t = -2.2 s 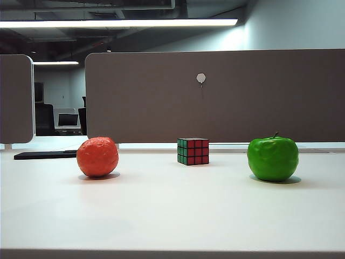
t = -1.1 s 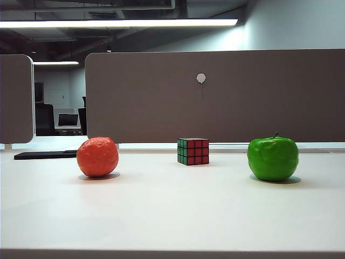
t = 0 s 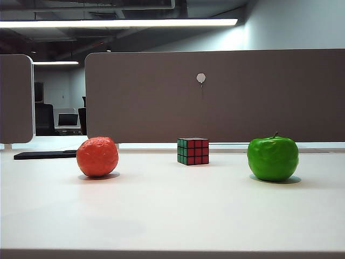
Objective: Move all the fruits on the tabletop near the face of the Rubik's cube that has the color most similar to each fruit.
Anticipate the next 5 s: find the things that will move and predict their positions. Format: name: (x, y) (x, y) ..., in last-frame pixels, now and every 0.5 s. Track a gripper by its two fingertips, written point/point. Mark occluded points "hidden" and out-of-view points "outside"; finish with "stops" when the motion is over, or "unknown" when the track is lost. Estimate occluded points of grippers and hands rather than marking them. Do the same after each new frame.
green apple: (273, 159) (273, 159) (273, 159) (273, 159) (273, 159) (273, 159) (273, 159) (273, 159) (273, 159) (271, 159) (264, 157)
robot's left gripper: outside outside outside outside (47, 38)/(47, 38) (54, 44)/(54, 44) (54, 42)/(54, 42) (54, 43)/(54, 43) (53, 43)/(54, 43) (53, 43)/(53, 43) (53, 48)/(53, 48)
robot's right gripper: outside outside outside outside (301, 51)/(301, 52) (284, 74)/(295, 76) (287, 102)/(296, 104) (316, 127)/(316, 127) (323, 139)/(323, 139) (317, 153)/(317, 153) (291, 164)/(291, 164)

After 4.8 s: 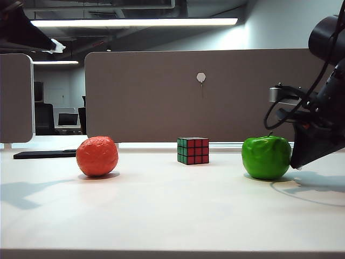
green apple: (266, 158) (261, 157) (261, 157) (256, 157) (243, 157) (197, 159) (197, 159) (195, 158) (169, 152) (165, 151) (164, 151)
robot's left gripper: (53, 46)/(53, 46) (53, 48)/(53, 48) (53, 48)/(53, 48) (53, 49)/(53, 49) (53, 49)/(53, 49) (52, 51)/(52, 51) (52, 51)/(52, 51) (52, 51)/(52, 51) (51, 57)/(51, 57) stops
robot's right gripper: (295, 167)/(295, 167) (288, 157)/(288, 157) (287, 157)/(287, 157) (273, 162)/(274, 162) (265, 161)/(265, 161) (224, 158)/(224, 158) (202, 166)/(202, 166) (207, 167)/(207, 167) (181, 153)/(181, 153) (178, 157)/(178, 157) (162, 148)/(162, 148)

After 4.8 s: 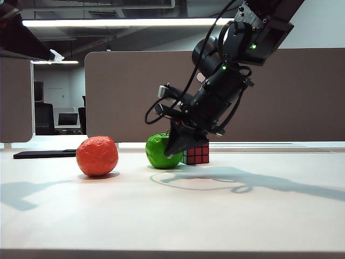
robot's left gripper: (51, 57)/(51, 57) (50, 58)/(50, 58) (50, 58)/(50, 58) (50, 58)/(50, 58) (52, 48)/(52, 48) (52, 47)/(52, 47) (52, 47)/(52, 47) (44, 34)/(44, 34) outside outside outside
robot's right gripper: (166, 155)/(166, 155) (160, 149)/(160, 149) (162, 154)/(162, 154) (158, 143)/(158, 143) (203, 94)/(203, 94) (222, 72)/(222, 72) (259, 12)/(259, 12) outside outside outside outside

